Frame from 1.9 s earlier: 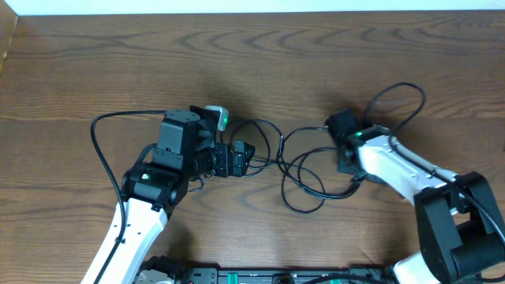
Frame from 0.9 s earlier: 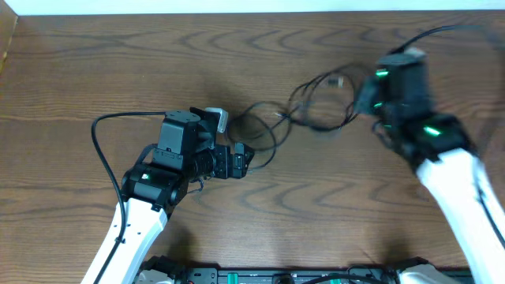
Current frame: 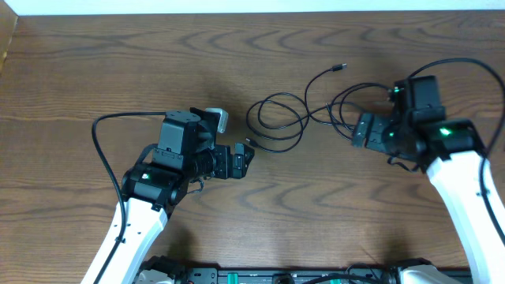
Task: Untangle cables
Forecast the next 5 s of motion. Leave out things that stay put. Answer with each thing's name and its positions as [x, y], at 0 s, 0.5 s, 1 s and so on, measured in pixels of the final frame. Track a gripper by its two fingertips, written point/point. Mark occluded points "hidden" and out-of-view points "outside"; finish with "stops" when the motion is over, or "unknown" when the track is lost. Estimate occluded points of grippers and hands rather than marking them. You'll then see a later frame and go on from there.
short black cable: [286, 118] [286, 118] [286, 118] [286, 118] [286, 118] [285, 118] [281, 111] [284, 127] [291, 138] [295, 142] [296, 144]
long black cable: [367, 110] [367, 110] [367, 110] [367, 110] [367, 111] [353, 127] [335, 112] [339, 118] [344, 142] [348, 158] [350, 165]
robot's left gripper: [217, 147]/[252, 152] [217, 148]/[251, 154] [216, 148]/[251, 155] [217, 149]/[252, 155] [217, 149]/[251, 156] [217, 149]/[251, 156] [225, 151]/[258, 163] [280, 143]/[298, 179] [287, 135]/[307, 167] [326, 142]/[342, 177] [338, 159]/[354, 191]
robot's right gripper: [355, 132]/[394, 143] [320, 156]/[352, 150] [340, 147]/[366, 136] [339, 136]/[356, 130] [337, 141]/[353, 136] [322, 145]/[322, 145] [323, 93]/[323, 93] [358, 98]/[358, 98] [366, 138]/[366, 138] [363, 156]/[363, 156] [355, 165]/[355, 165]

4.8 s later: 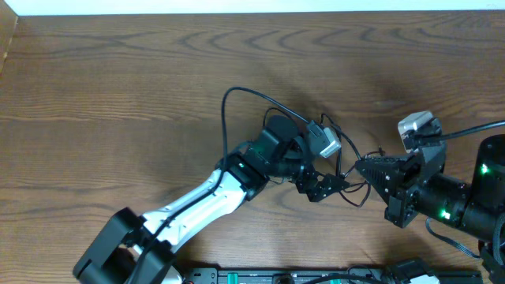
short black cable: [296, 144] [296, 144] [297, 141] [277, 147] [232, 158] [198, 162] [191, 156] [206, 151] [219, 153] stops
long black cable: [350, 164] [351, 166] [352, 161] [333, 149] [309, 143] [308, 151] [319, 153] [333, 160] [339, 178] [342, 185] [343, 182]
robot's left gripper: [333, 154]/[349, 185] [339, 162]/[354, 193] [341, 170]/[343, 172] [294, 134]/[295, 135] [185, 109]/[186, 108] [120, 122]/[121, 121] [133, 105]/[134, 104] [196, 77]/[197, 77] [204, 93]/[205, 94] [205, 96]/[206, 97] [206, 98]/[207, 99]
robot's right gripper: [356, 164]/[356, 164] [355, 167]/[355, 167] [357, 168]/[357, 168] [372, 171]/[372, 171] [406, 179]/[406, 179] outside outside [479, 171]/outside [348, 184]/[383, 159] [310, 183]/[334, 162] [275, 197]/[293, 166]

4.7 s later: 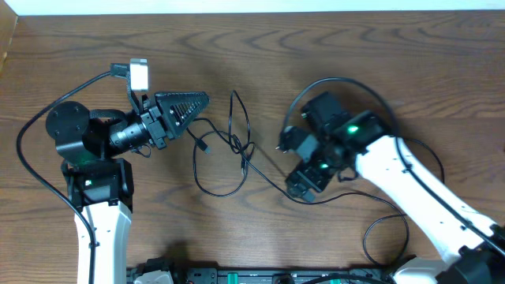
short black cable: [219, 155] [219, 155] [229, 150] [249, 156] [270, 166] [238, 150] [181, 190] [191, 196] [206, 194] [212, 196] [218, 197]
long black cable: [343, 183] [343, 180] [352, 161] [378, 156] [410, 163] [412, 201] [431, 229] [442, 235] [432, 219] [412, 206] [391, 192]
robot's left gripper: [205, 96]/[206, 97] [206, 99]/[207, 100] [206, 99]/[207, 100] [206, 99]/[207, 100] [206, 99]/[207, 100] [151, 106]/[152, 105] [96, 144]/[96, 142] [126, 115]/[127, 113] [183, 110]/[184, 110] [198, 124]/[200, 124] [199, 130]/[200, 130]
robot's right gripper: [290, 193]/[311, 165] [274, 192]/[286, 171] [303, 165]/[303, 165] [470, 76]/[470, 76] outside outside outside outside [387, 84]/[387, 84] [382, 126]/[382, 126] [388, 128]/[388, 128]

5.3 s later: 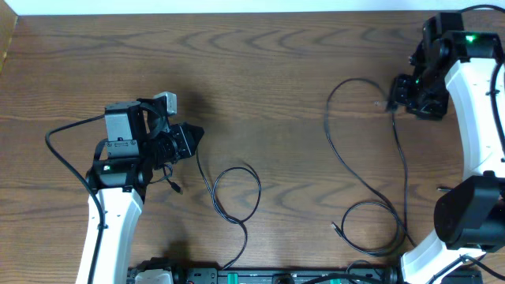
robot's left gripper: [199, 130]/[200, 130] [199, 130]/[201, 130] [199, 132]/[201, 132] [199, 133]/[201, 132] [199, 134]/[201, 134] [191, 134]/[203, 132] [190, 137]/[204, 135] stops
robot's right gripper: [386, 108]/[415, 115] [354, 154]/[390, 158] [360, 162]/[396, 158] [355, 150]/[390, 148] [357, 144]/[393, 149] [363, 132]/[394, 149] [386, 124]/[403, 142] [376, 115]/[381, 121] [318, 140]/[337, 142] [314, 169]/[329, 175] [308, 152]/[311, 152]

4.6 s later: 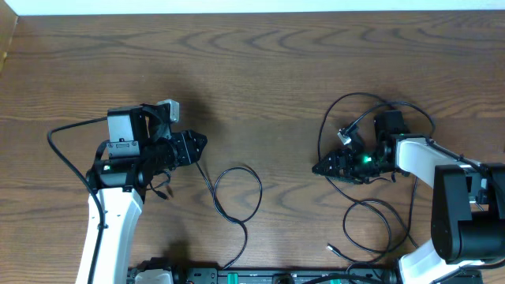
robot's right gripper: [314, 170]/[328, 175] [306, 147]/[306, 147] [299, 126]/[299, 126] [352, 189]/[364, 190] [341, 188]/[373, 197] [374, 205]/[410, 228] [369, 198]/[398, 223] [362, 179]/[390, 200] [354, 187]/[381, 204] [366, 188]/[389, 213] [369, 202]/[390, 233]

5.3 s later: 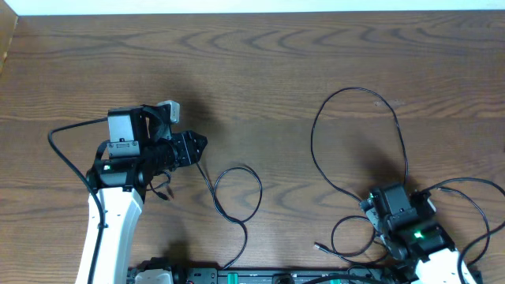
long black cable: [384, 193] [384, 193] [384, 193] [383, 192] [382, 191] [380, 186] [379, 182] [377, 179] [373, 180] [368, 182] [365, 183]
robot's right gripper: [372, 201]/[393, 232] [362, 209]/[389, 234] [352, 226]/[379, 250] [347, 210]/[368, 229] [347, 212]/[368, 231] [338, 184]/[358, 202] [336, 173]/[356, 189] [321, 173]/[348, 179] [306, 184]/[326, 189] [301, 196]/[315, 200] [304, 199]/[313, 203]

